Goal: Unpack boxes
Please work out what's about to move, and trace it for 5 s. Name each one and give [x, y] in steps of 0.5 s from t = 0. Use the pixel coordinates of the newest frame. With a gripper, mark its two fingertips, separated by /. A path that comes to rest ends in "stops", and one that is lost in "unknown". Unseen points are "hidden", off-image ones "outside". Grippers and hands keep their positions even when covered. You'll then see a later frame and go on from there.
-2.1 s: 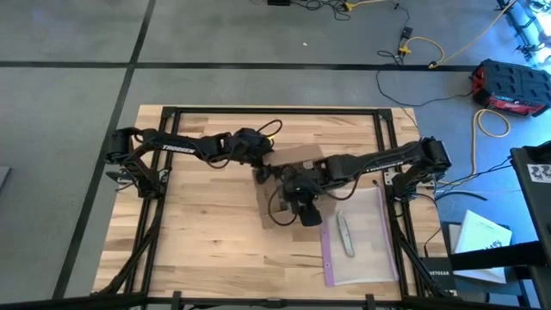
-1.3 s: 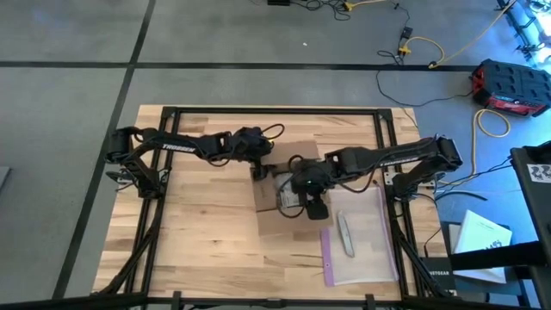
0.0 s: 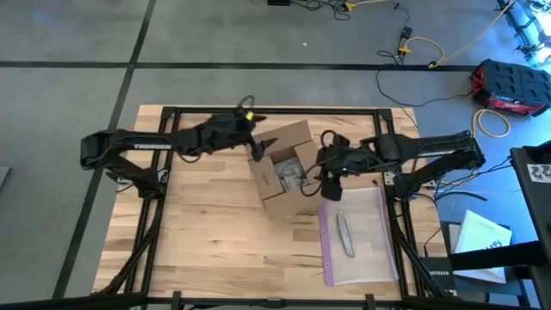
robot's left gripper: [267, 118]/[278, 138] [260, 157]/[269, 177] [229, 170]/[240, 188] [241, 193]/[241, 193] [238, 176]/[238, 176] [244, 168]/[244, 168] [237, 172]/[237, 172] [237, 170]/[237, 170] [246, 157]/[246, 157] [243, 156]/[243, 156] [242, 155]/[242, 155]
robot's right gripper: [315, 178]/[318, 162] [320, 168]/[327, 153] [340, 154]/[348, 145] [340, 158]/[340, 158] [338, 166]/[338, 166] [333, 165]/[333, 165] [332, 168]/[332, 168] [329, 171]/[329, 171] [328, 174]/[328, 174] [327, 187]/[327, 187] [321, 194]/[321, 194]

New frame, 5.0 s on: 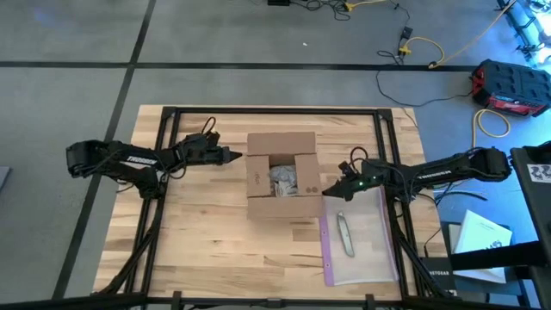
robot's left gripper: [242, 155]/[242, 155] [241, 150]/[241, 150] [245, 142]/[245, 143] [246, 151]/[248, 156] [250, 156]/[251, 166] [260, 158]/[261, 173] [257, 165]/[257, 180] stops
robot's right gripper: [321, 194]/[321, 194] [313, 202]/[313, 202] [306, 179]/[306, 176] [292, 184]/[291, 169] [284, 176]/[284, 166] [282, 180]/[283, 171] [285, 183]/[286, 173] [287, 187]/[288, 177] [294, 183]/[295, 173] [310, 183]/[311, 173] [313, 179]/[314, 169]

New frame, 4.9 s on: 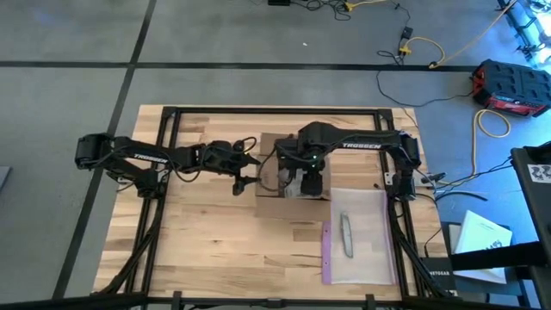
brown cardboard box: [294, 177] [292, 178] [292, 178] [291, 178] [292, 178] [293, 178] [293, 178] [294, 178] [290, 178] [281, 176] [271, 174]
robot's right gripper: [313, 180]/[313, 170] [314, 176]/[316, 166] [305, 178]/[306, 168] [303, 179]/[303, 169] [305, 185]/[305, 175] [310, 184]/[310, 174] [315, 182]/[316, 172] [337, 186]/[339, 176] [338, 188]/[341, 178] [311, 189]/[315, 181] [309, 186]/[313, 178]

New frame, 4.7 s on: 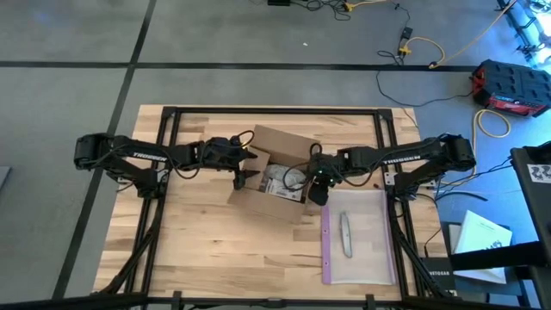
brown cardboard box: [276, 176] [268, 173] [259, 171] [259, 170] [258, 168] [253, 164] stops
robot's left gripper: [258, 162]/[260, 176] [267, 155]/[269, 170] [260, 139]/[268, 154] [242, 156]/[252, 168] [237, 153]/[245, 165] [231, 146]/[240, 158] [228, 136]/[237, 149] [225, 128]/[233, 142] [219, 121]/[228, 134] [240, 136]/[248, 150] [248, 152]/[248, 159]
robot's right gripper: [310, 188]/[314, 181] [309, 187]/[313, 179] [306, 187]/[310, 179] [306, 187]/[310, 179] [306, 187]/[309, 179] [306, 188]/[309, 179] [308, 182]/[311, 173] [305, 176]/[306, 166] [280, 180]/[280, 173] [277, 175]/[277, 169] [278, 171]/[278, 171]

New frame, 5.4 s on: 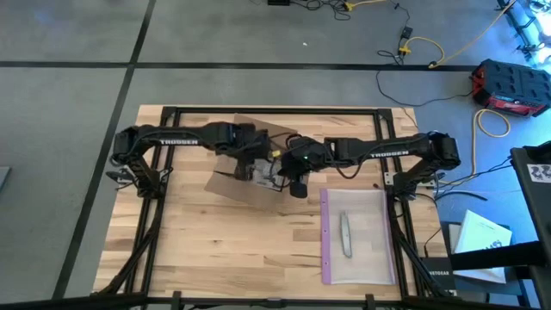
brown cardboard box: [254, 164] [254, 164] [249, 164] [242, 164] [242, 164] [243, 164] [246, 164] [249, 164] [251, 164] [251, 165] [261, 167]
robot's left gripper: [253, 154]/[253, 155] [247, 152]/[246, 157] [239, 152]/[238, 159] [232, 153]/[231, 160] [232, 153]/[231, 160] [231, 153]/[230, 160] [226, 145]/[226, 152] [221, 142]/[220, 149] [217, 134]/[217, 142] [213, 145]/[214, 152] [214, 152]/[218, 158]
robot's right gripper: [278, 174]/[278, 174] [278, 174]/[278, 174] [287, 173]/[287, 173] [290, 174]/[290, 174] [274, 180]/[274, 173] [277, 181]/[277, 173] [279, 182]/[279, 174] [282, 183]/[282, 175] stops

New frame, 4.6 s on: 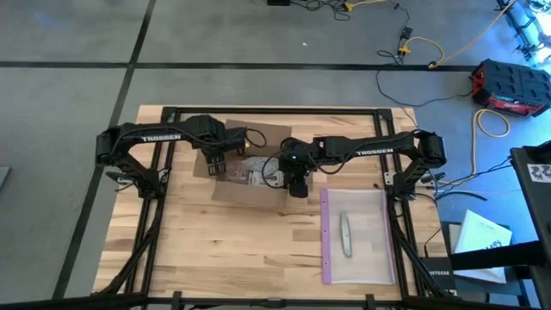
brown cardboard box: [251, 165] [264, 167] [277, 170] [287, 171] [290, 172] [295, 174] [295, 186] [293, 214] [285, 225] [280, 225] [280, 225]
robot's left gripper: [213, 146]/[215, 153] [216, 154]/[220, 159] [231, 164]/[235, 169] [239, 167]/[244, 170] [244, 177]/[247, 182] [248, 183]/[250, 188] [255, 183]/[255, 183] [264, 187]/[264, 187] [267, 185]/[267, 185] [265, 173]/[267, 178] [253, 209]/[252, 219]
robot's right gripper: [286, 184]/[285, 176] [287, 184]/[286, 176] [289, 185]/[289, 178] [278, 183]/[278, 175] [266, 181]/[266, 176] [262, 184]/[262, 184] [258, 185]/[258, 185] [259, 191]/[259, 191] [257, 193]/[257, 193] [268, 192]/[267, 190] [302, 191]/[300, 184]

